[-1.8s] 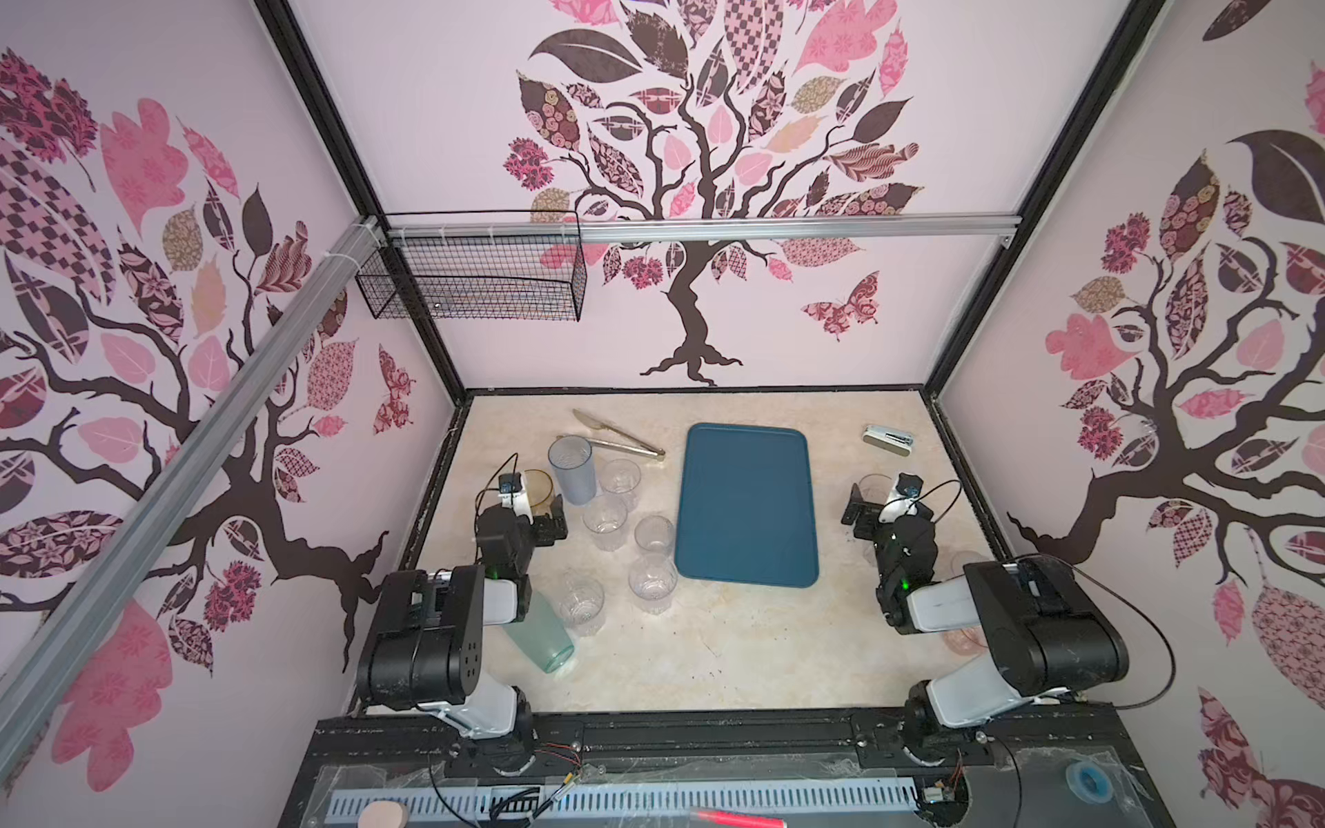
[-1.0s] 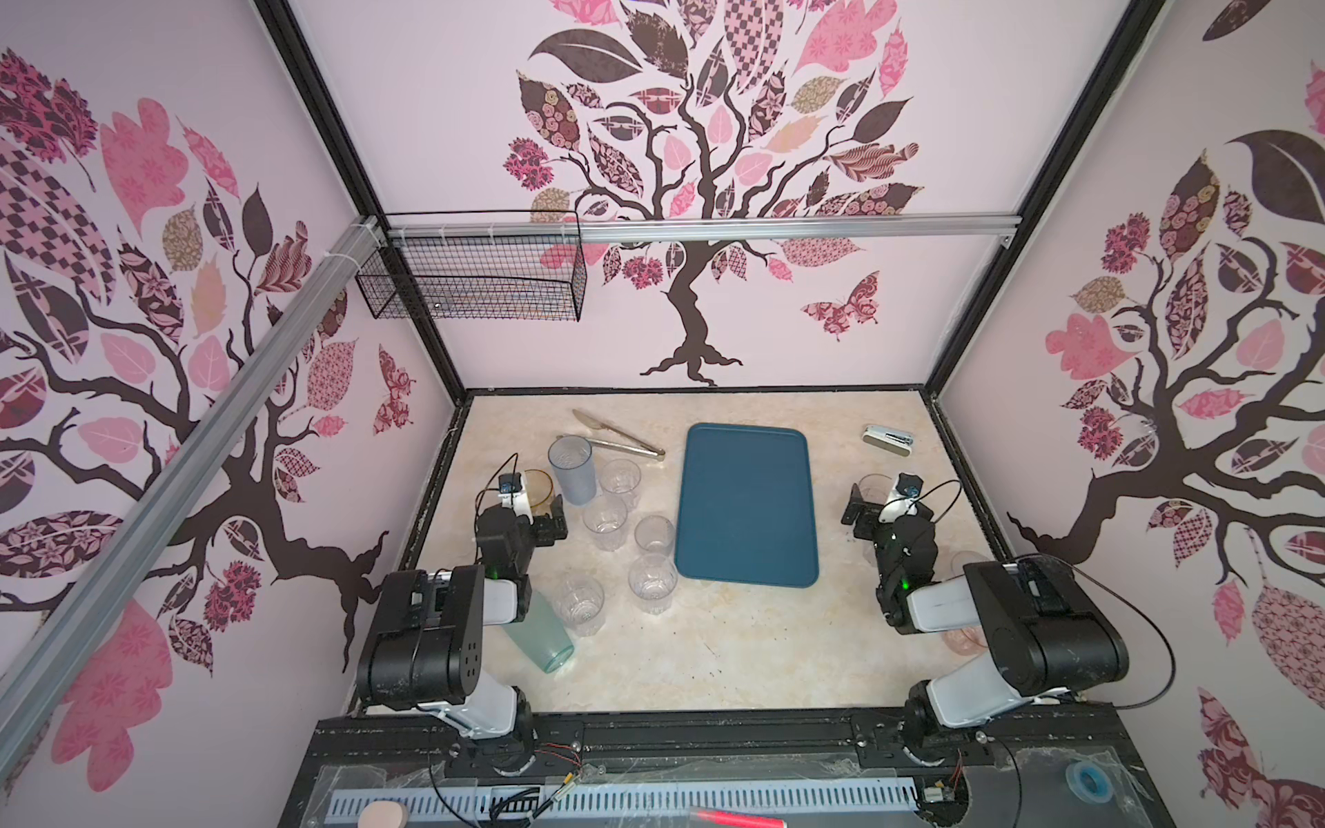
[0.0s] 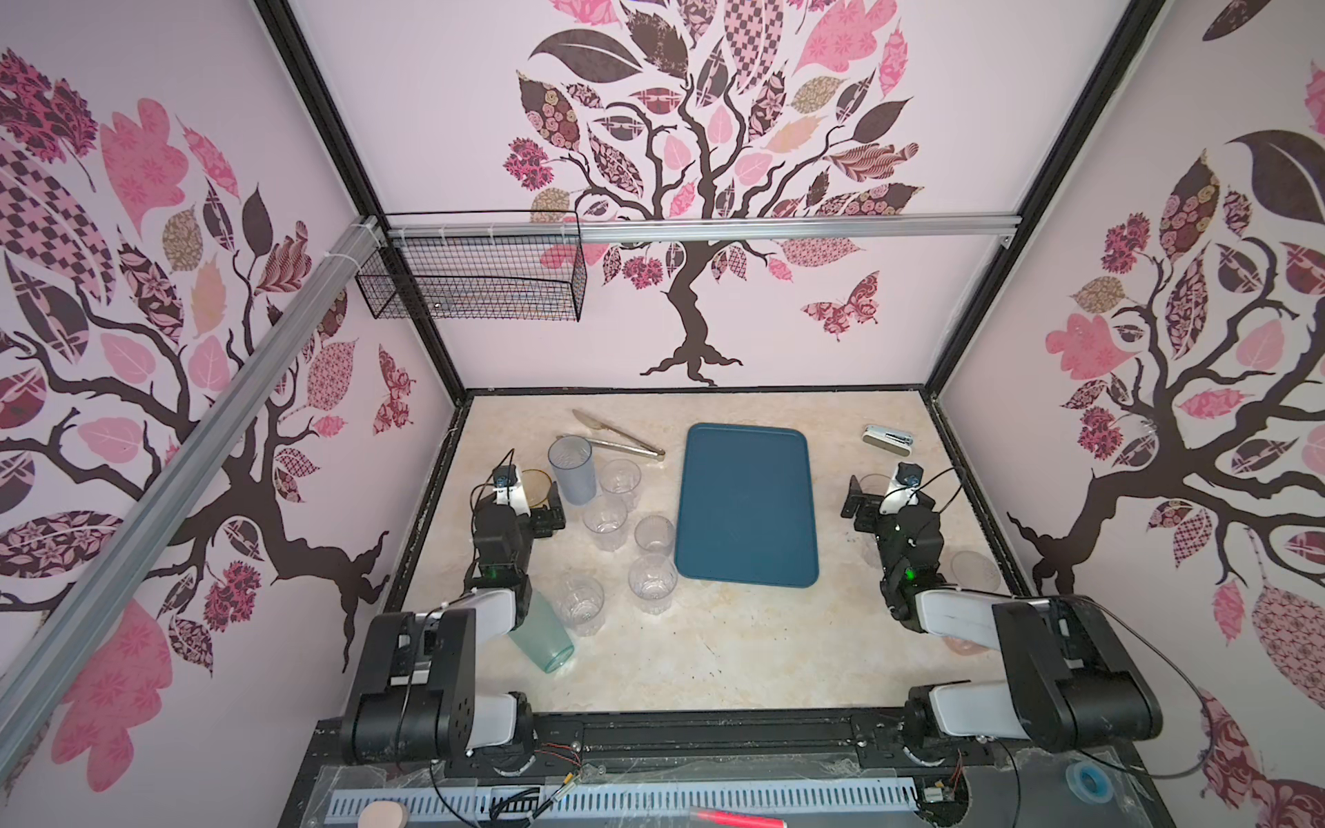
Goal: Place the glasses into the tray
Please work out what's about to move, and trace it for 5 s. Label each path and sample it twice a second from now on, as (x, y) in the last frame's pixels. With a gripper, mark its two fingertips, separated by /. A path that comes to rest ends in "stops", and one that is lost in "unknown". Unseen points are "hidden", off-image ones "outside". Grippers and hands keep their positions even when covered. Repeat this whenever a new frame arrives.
robot's left gripper: (504, 489)/(554, 484) (485, 492)/(540, 479) (470, 449)/(530, 432) (555, 422)/(603, 421) (629, 439)/(673, 446) (628, 438)/(670, 443) (626, 439)/(667, 442) (626, 437)/(667, 441) (577, 441)/(617, 440) (568, 448)/(612, 446) (572, 453)/(616, 452)
robot's right gripper: (852, 479)/(903, 485) (834, 457)/(885, 465) (808, 423)/(839, 442) (803, 475)/(819, 481) (805, 495)/(821, 501) (807, 500)/(811, 502) (813, 518)/(815, 519) (811, 531)/(828, 542) (745, 583)/(771, 576) (726, 600)/(746, 590) (725, 587)/(732, 584)

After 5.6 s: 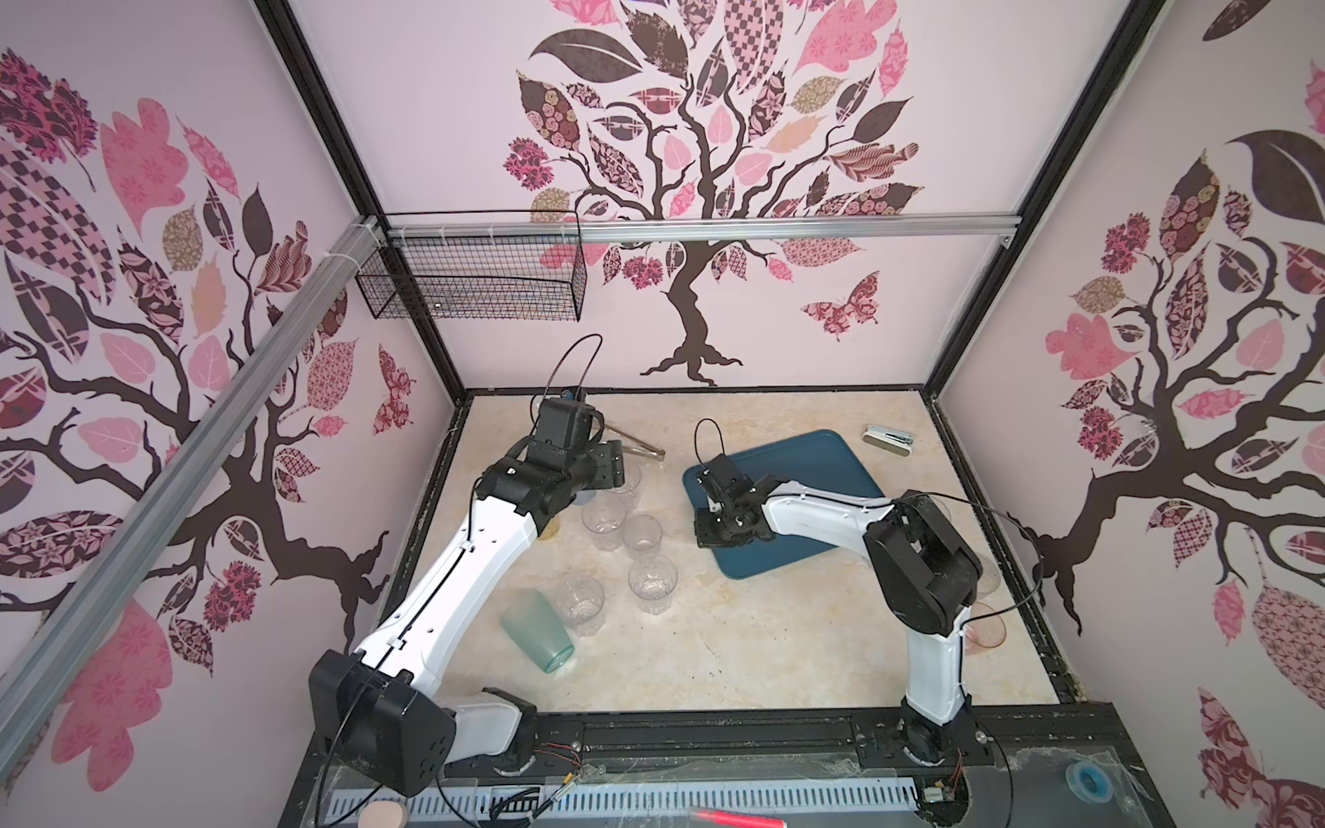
dark teal tray: (785, 501) (785, 501) (785, 501) (782, 501) (770, 501) (758, 501) stops
robot's left gripper: (575, 458)/(619, 456) (576, 458)/(619, 456) (599, 468)/(643, 475) (580, 471)/(627, 477) (567, 472)/(615, 476) (566, 474)/(613, 478) (536, 486)/(581, 481) (494, 583)/(535, 551) (496, 632)/(541, 591) (514, 646)/(555, 603) (523, 638)/(554, 603)
robot's right gripper: (702, 539)/(705, 539) (679, 527)/(684, 528) (713, 544)/(734, 541) (699, 552)/(714, 549) (683, 542)/(689, 541) (666, 532)/(672, 534) (663, 516)/(683, 522) (668, 497)/(698, 496) (625, 531)/(659, 519) (637, 534)/(671, 522) (647, 538)/(681, 526)

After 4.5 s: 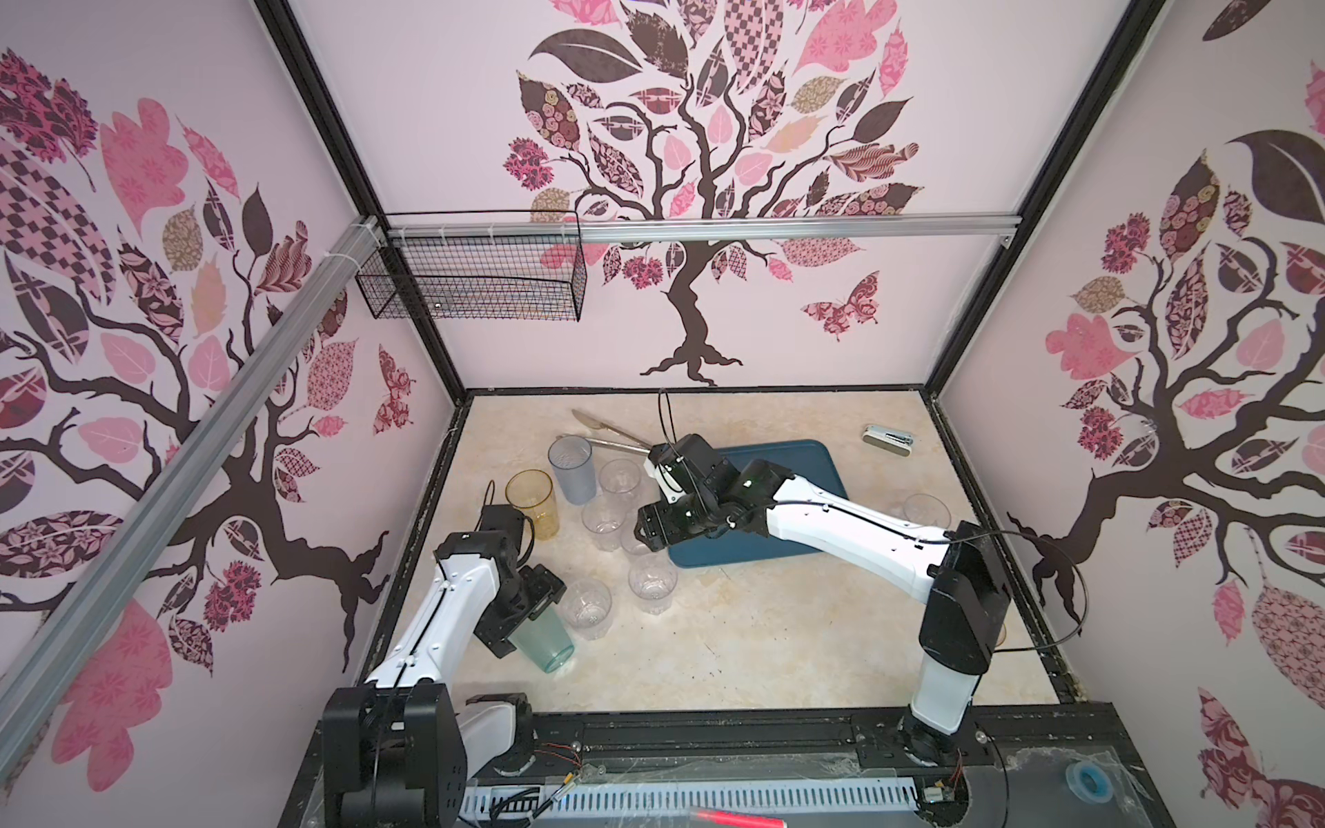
green tumbler: (536, 631) (537, 625) (538, 619) (548, 581) (565, 522) (634, 479) (702, 465) (716, 475) (717, 476) (713, 473) (704, 497)
robot's left gripper: (514, 646)/(555, 603) (523, 638)/(554, 603) (520, 630)/(550, 595) (510, 620)/(541, 585) (512, 539)/(552, 515) (627, 440)/(666, 451) (688, 444)/(718, 476) (705, 459)/(732, 493) (702, 463)/(730, 495) (681, 457)/(720, 493) (573, 453)/(623, 464)
robot's right gripper: (637, 534)/(671, 522) (647, 538)/(681, 526) (668, 526)/(703, 520) (671, 514)/(707, 510) (687, 492)/(722, 492) (739, 429)/(770, 442) (732, 428)/(758, 436) (728, 457)/(736, 458) (734, 463)/(737, 463) (737, 463)/(740, 463) (747, 504)/(749, 504)

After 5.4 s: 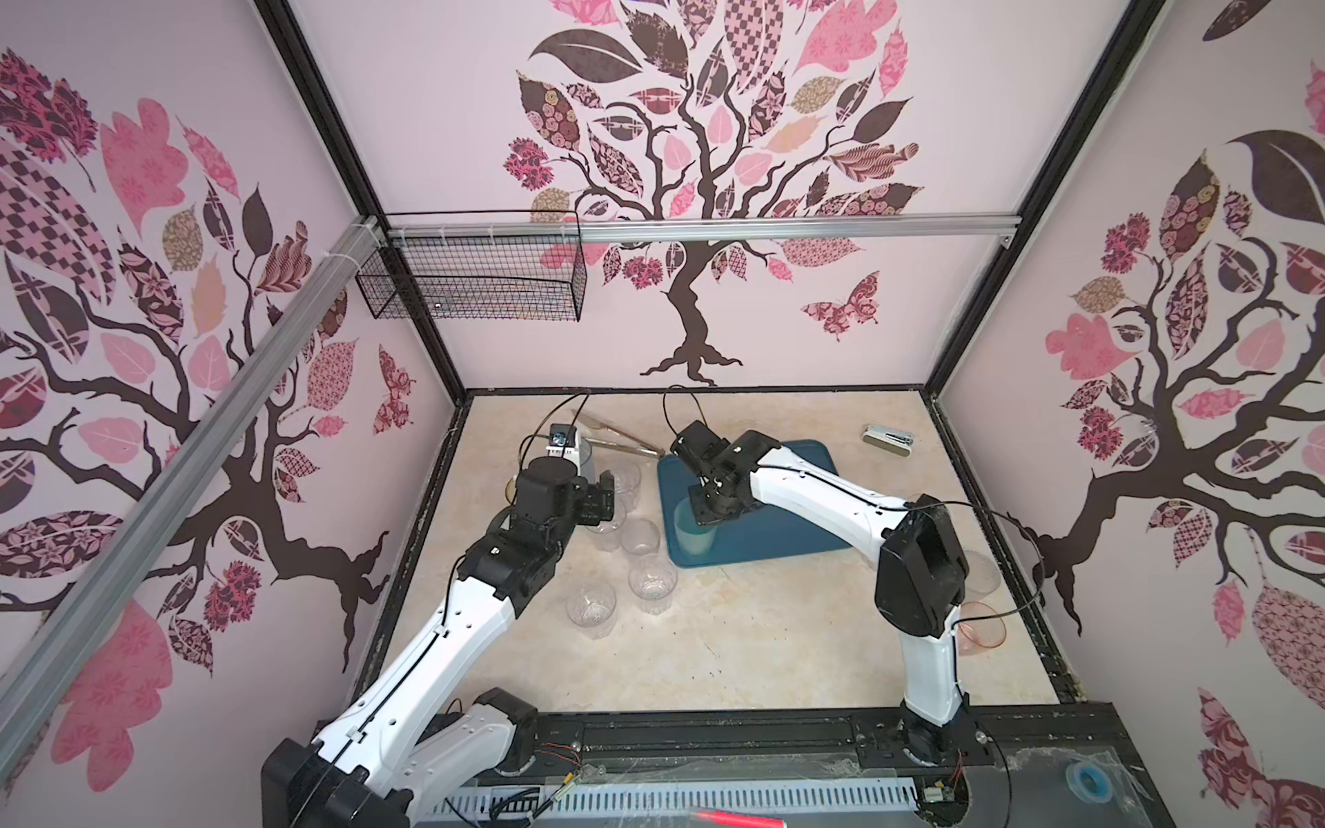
blue tumbler: (573, 468) (573, 468) (573, 468) (573, 468) (573, 468) (573, 458) (575, 441) (617, 420) (667, 453) stops
robot's left gripper: (555, 470)/(608, 474) (552, 473)/(604, 475) (549, 439)/(595, 439) (531, 434)/(562, 427) (536, 457)/(560, 452) (549, 455)/(551, 454) (539, 438)/(543, 437) (588, 416)/(592, 416) (642, 443)/(645, 444) stops
robot's right gripper: (714, 512)/(717, 511) (700, 512)/(712, 509) (706, 487)/(731, 483) (729, 496)/(755, 494) (722, 510)/(747, 511) (723, 520)/(748, 522) (723, 520)/(748, 521) (735, 497)/(762, 499) (754, 490)/(781, 494) stops

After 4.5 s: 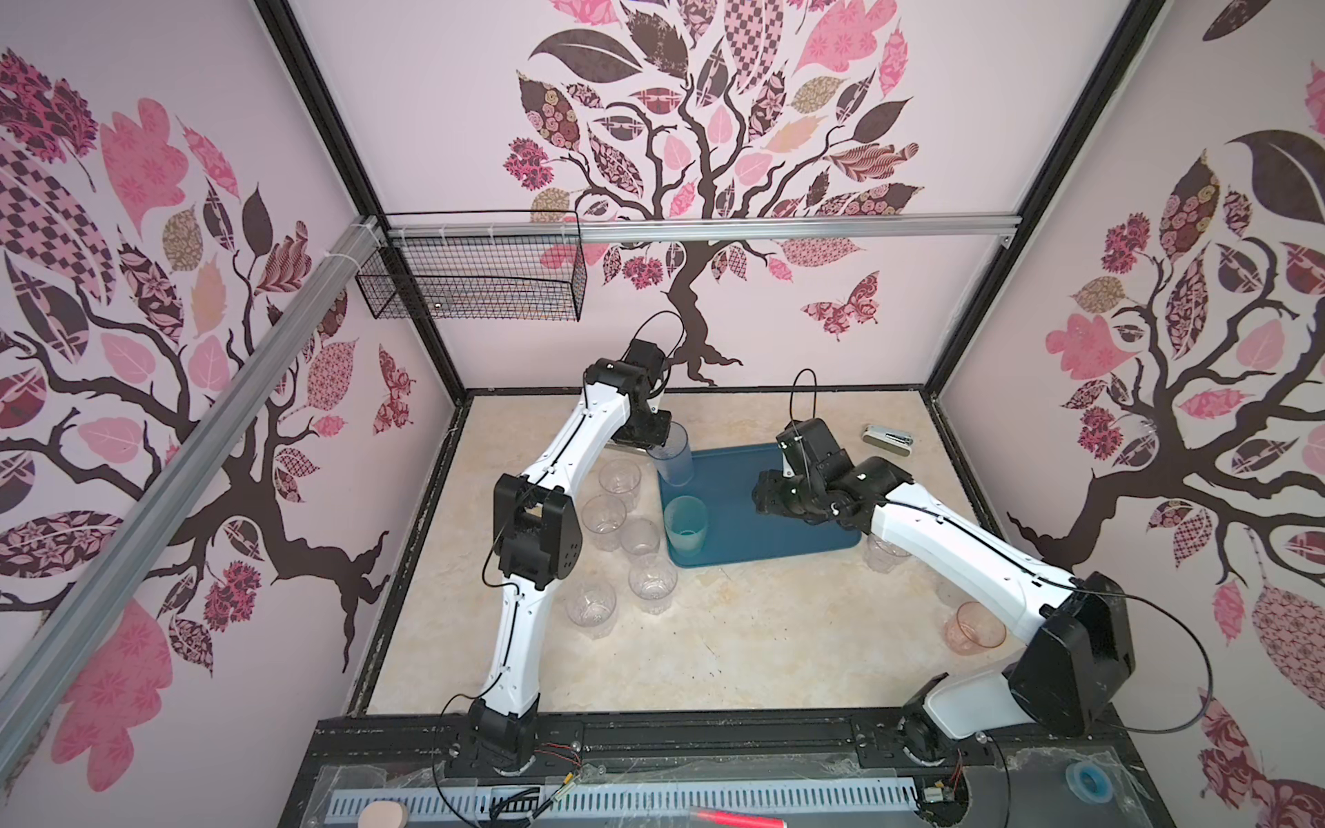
robot's left gripper: (646, 442)/(649, 443) (647, 445)/(650, 446) (649, 444)/(660, 446) (646, 427)/(665, 431) (608, 423)/(631, 426) (509, 451)/(538, 444) (503, 466)/(531, 457) (506, 466)/(534, 457) (466, 481)/(499, 465) (491, 498)/(515, 487) (511, 516)/(515, 514)
robot's right gripper: (753, 494)/(781, 498) (754, 499)/(781, 503) (752, 499)/(779, 503) (749, 500)/(775, 504) (724, 508)/(751, 511) (690, 511)/(716, 511) (696, 522)/(720, 520) (701, 534)/(725, 531) (685, 503)/(714, 499) (706, 516)/(736, 512) (705, 513)/(734, 510)

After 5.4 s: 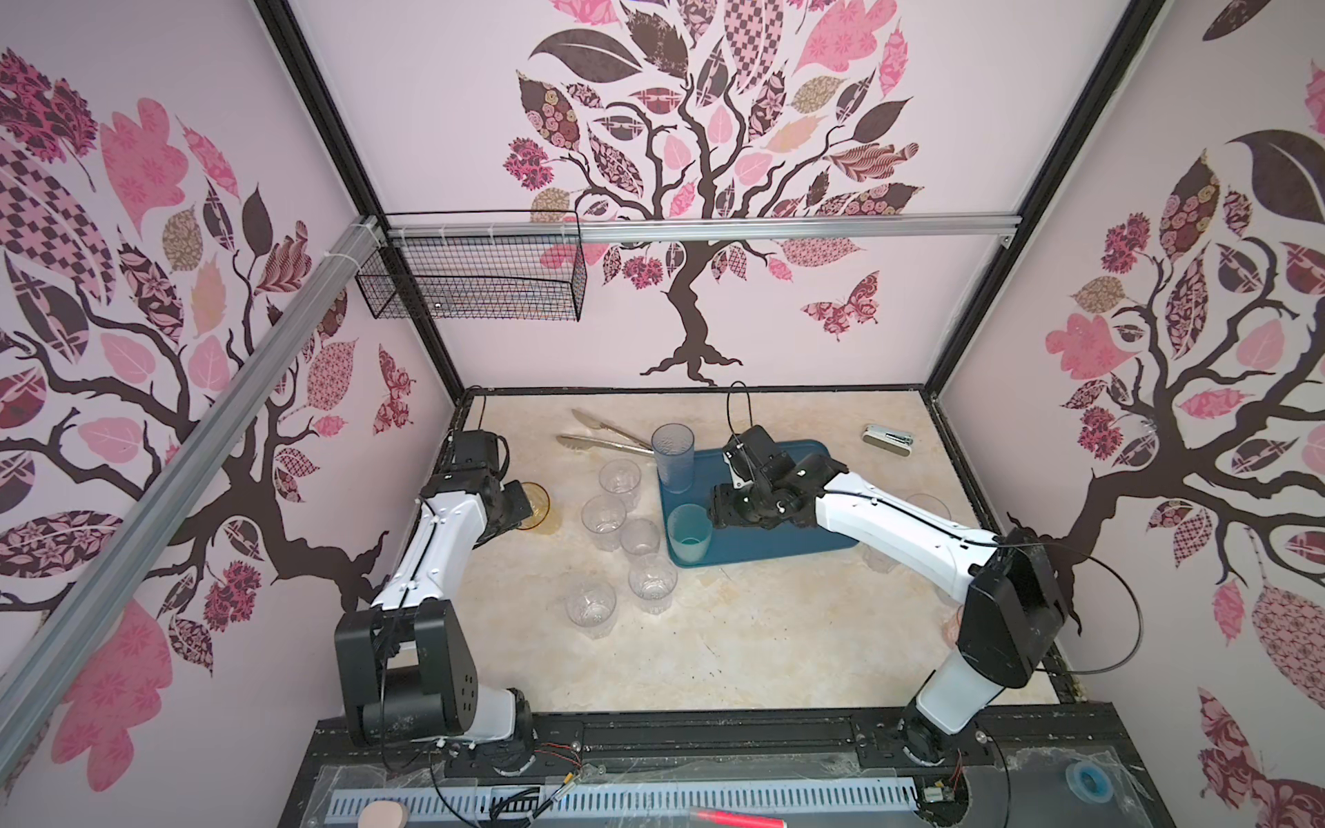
yellow tumbler: (532, 507) (596, 449) (631, 466) (660, 481) (670, 484) (676, 484) stops
robot's left gripper: (509, 517)/(511, 516) (581, 454)/(583, 453) (622, 475)/(625, 475) (634, 478)/(636, 478) (646, 482)/(648, 483) (653, 475)/(655, 476) (655, 473)/(662, 474) (659, 469)/(669, 471) (655, 458)/(669, 461) (635, 439)/(657, 443) (572, 460)/(611, 461)
robot's right gripper: (709, 512)/(738, 511) (741, 498)/(770, 504) (742, 499)/(770, 506) (745, 506)/(773, 513) (748, 513)/(777, 519) (749, 515)/(777, 521) (746, 511)/(774, 517) (745, 512)/(773, 518) (743, 513)/(771, 519) (743, 507)/(771, 512) (722, 522)/(748, 527)

